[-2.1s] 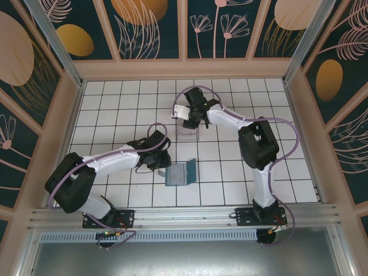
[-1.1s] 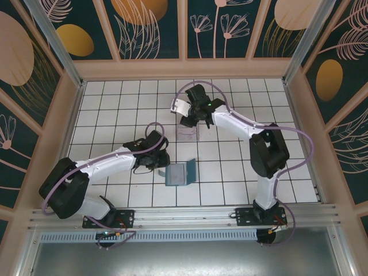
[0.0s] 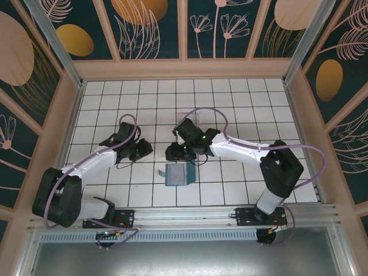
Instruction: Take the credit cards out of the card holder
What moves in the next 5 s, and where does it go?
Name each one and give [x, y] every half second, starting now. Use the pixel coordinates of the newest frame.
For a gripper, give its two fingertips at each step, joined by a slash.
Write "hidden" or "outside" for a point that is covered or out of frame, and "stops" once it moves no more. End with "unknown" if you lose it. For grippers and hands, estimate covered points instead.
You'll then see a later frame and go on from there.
blue card holder: [180, 174] [180, 174] [180, 174] [180, 174] [182, 174] [182, 174] [185, 174] [186, 174] [188, 174] stops
pale pink card: hidden hidden hidden hidden [177, 175] [178, 175] [180, 175] [181, 175] [183, 175] stops
robot's left gripper: [148, 150]/[151, 149] [150, 150]/[152, 149] [150, 150]/[152, 149] [150, 150]/[152, 149] [150, 150]/[153, 149] [151, 150]/[153, 148] [151, 150]/[154, 148] [151, 148]/[154, 147] [159, 149]/[162, 148] [172, 156]/[176, 155] [180, 161]/[183, 160]
robot's right gripper: [167, 157]/[175, 156] [160, 169]/[168, 169] [160, 173]/[168, 173] [163, 174]/[171, 174] [168, 174]/[176, 173] [173, 172]/[182, 171] [176, 173]/[188, 170] [182, 172]/[194, 168] [192, 173]/[204, 170] [195, 175]/[208, 172] [196, 162]/[210, 161]

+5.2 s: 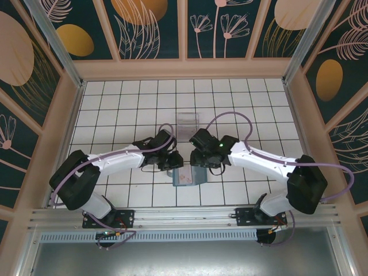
robot's left gripper: [180, 165]/[183, 164] [179, 172]/[181, 171] stops
robot's right gripper: [194, 160]/[205, 161] [185, 166]/[191, 168] [188, 170]/[191, 171] [189, 171]/[192, 172] [189, 172]/[191, 172] [191, 172]/[192, 172] [192, 171]/[194, 172] [190, 173]/[192, 173] stops

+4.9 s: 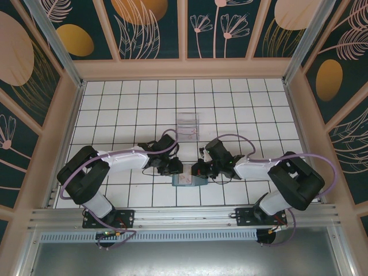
pale pink card: [185, 175] [187, 175] [186, 175] [191, 174] [195, 160] [194, 146] [191, 133] [188, 120] [186, 122] [187, 127] [186, 128]
robot's left gripper: [178, 171]/[182, 171] [177, 171]/[180, 171] [177, 171]/[180, 171] [177, 171]/[180, 171] [173, 171]/[176, 170] [169, 170]/[172, 170] [167, 166]/[170, 166] [163, 163]/[166, 163] stops
robot's right gripper: [190, 172]/[190, 172] [191, 172]/[192, 172] [189, 173]/[191, 174] [192, 171]/[193, 172] [198, 159]/[198, 159] [197, 132]/[197, 132] [190, 125]/[190, 124] [190, 123]/[190, 123] [189, 122]/[189, 121] [188, 128]/[188, 128] [186, 130]/[186, 129]

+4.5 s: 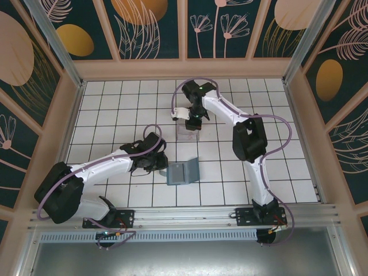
robot's left gripper: [163, 163]/[166, 163] [162, 163]/[166, 162] [162, 163]/[165, 162] [161, 161]/[164, 160] [162, 154]/[166, 153] [156, 145]/[164, 143] [159, 144]/[170, 143] [146, 143]/[158, 141] [140, 146]/[152, 143] stops
robot's right gripper: [188, 128]/[188, 128] [186, 130]/[186, 128] [187, 128]/[187, 125] [185, 123]/[186, 119] [187, 122]/[190, 120] [182, 144]/[185, 144] [178, 156]/[181, 156] [171, 165]/[175, 165] [164, 171]/[169, 171] [166, 173]/[172, 172] [168, 173]/[176, 172]

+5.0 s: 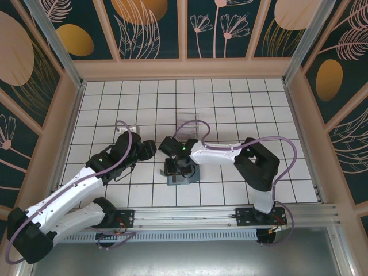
black card: [178, 173] [180, 173] [182, 173] [183, 173] [184, 173] [184, 173] stops
robot's left gripper: [140, 146]/[152, 143] [139, 147]/[152, 144] [140, 146]/[153, 144] [143, 148]/[155, 145] [148, 146]/[159, 144] [155, 147]/[165, 145] [168, 153]/[175, 152] [176, 159]/[180, 159] [178, 167]/[180, 166] [179, 171]/[180, 170] [179, 170]/[181, 170]
robot's right gripper: [168, 173]/[176, 172] [172, 173]/[182, 171] [177, 173]/[188, 171] [181, 171]/[193, 168] [191, 174]/[202, 171] [198, 177]/[210, 175] [197, 173]/[209, 172] [188, 164]/[197, 165] [188, 170]/[192, 171] stops

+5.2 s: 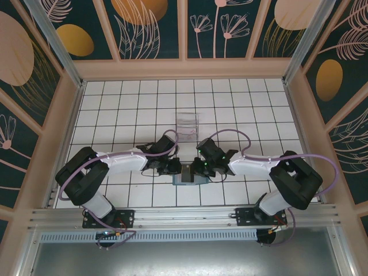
black card: [187, 173] [187, 173] [187, 173] [187, 173] [187, 173] [187, 173] [188, 173] [192, 172] [195, 169] [198, 162] [199, 156]
robot's right gripper: [190, 171]/[193, 171] [191, 167]/[194, 168] [191, 168]/[194, 168] [189, 169]/[193, 169] [191, 170]/[194, 171] [190, 171]/[192, 172] [191, 171]/[192, 171] [194, 170]/[195, 170] [199, 169]/[199, 169] [199, 160]/[199, 160] [201, 151]/[202, 151]

